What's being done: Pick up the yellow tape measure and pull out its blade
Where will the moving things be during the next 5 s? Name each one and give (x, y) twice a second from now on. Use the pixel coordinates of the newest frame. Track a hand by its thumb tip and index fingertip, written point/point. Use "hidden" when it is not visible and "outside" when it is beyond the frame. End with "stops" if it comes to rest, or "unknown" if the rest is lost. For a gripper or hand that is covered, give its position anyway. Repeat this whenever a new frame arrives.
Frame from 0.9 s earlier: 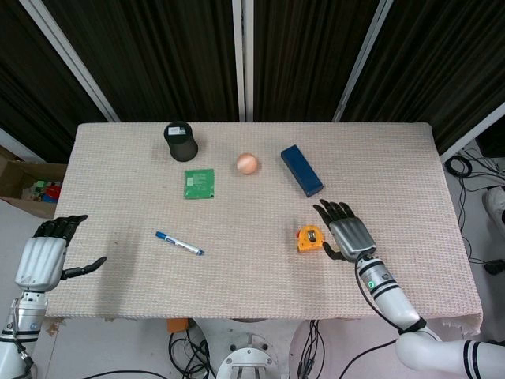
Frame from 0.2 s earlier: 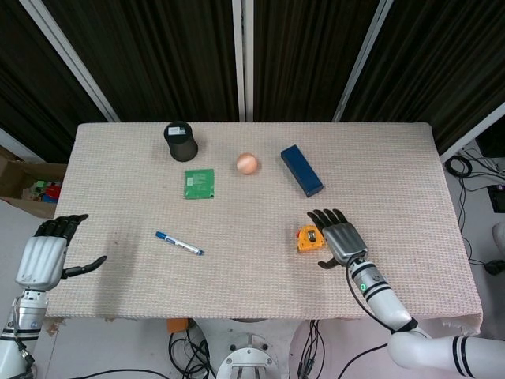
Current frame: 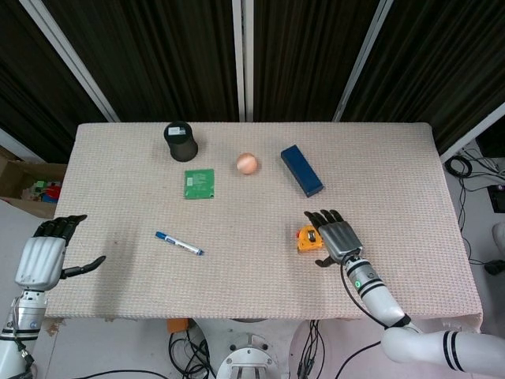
yellow tape measure: (310, 238) (310, 238) (310, 238) (309, 240) (308, 234) (294, 213) (255, 199) (229, 191) (225, 191) stops
left robot hand: (106, 257)/(87, 216) (104, 257)/(85, 216) (106, 257)/(88, 217) (104, 258)/(86, 218) (107, 256)/(89, 215) (121, 247)/(105, 205) (155, 218)/(149, 179) (190, 202)/(186, 170) (214, 202)/(207, 179) (219, 199)/(212, 182) (220, 200)/(212, 186)
right robot hand: (315, 261)/(304, 212) (312, 257)/(304, 220) (312, 255)/(304, 222) (309, 250)/(302, 224) (307, 245)/(301, 219) (291, 226)/(291, 198) (253, 212)/(256, 183) (228, 203)/(234, 174) (224, 203)/(230, 175) stops

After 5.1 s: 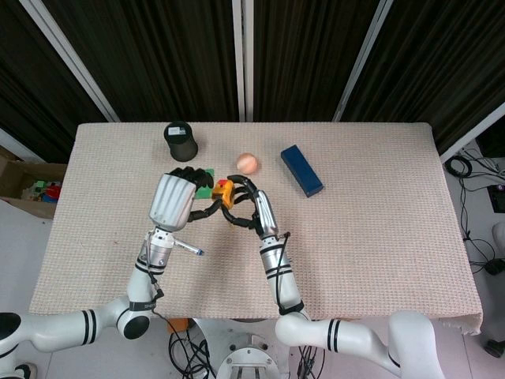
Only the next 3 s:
yellow tape measure: (223, 193) (224, 193) (223, 193) (222, 195) (230, 197) (238, 201) (246, 205)
left robot hand: (221, 200)/(212, 186) (222, 197)/(214, 188) (217, 190)/(213, 188) (211, 183)/(209, 182) (195, 176)/(193, 174) (173, 166)/(169, 163) (144, 154)/(140, 151)
right robot hand: (223, 205)/(227, 177) (223, 205)/(229, 176) (222, 206)/(226, 178) (222, 208)/(226, 179) (231, 209)/(235, 181) (239, 212)/(243, 186) (250, 217)/(253, 192)

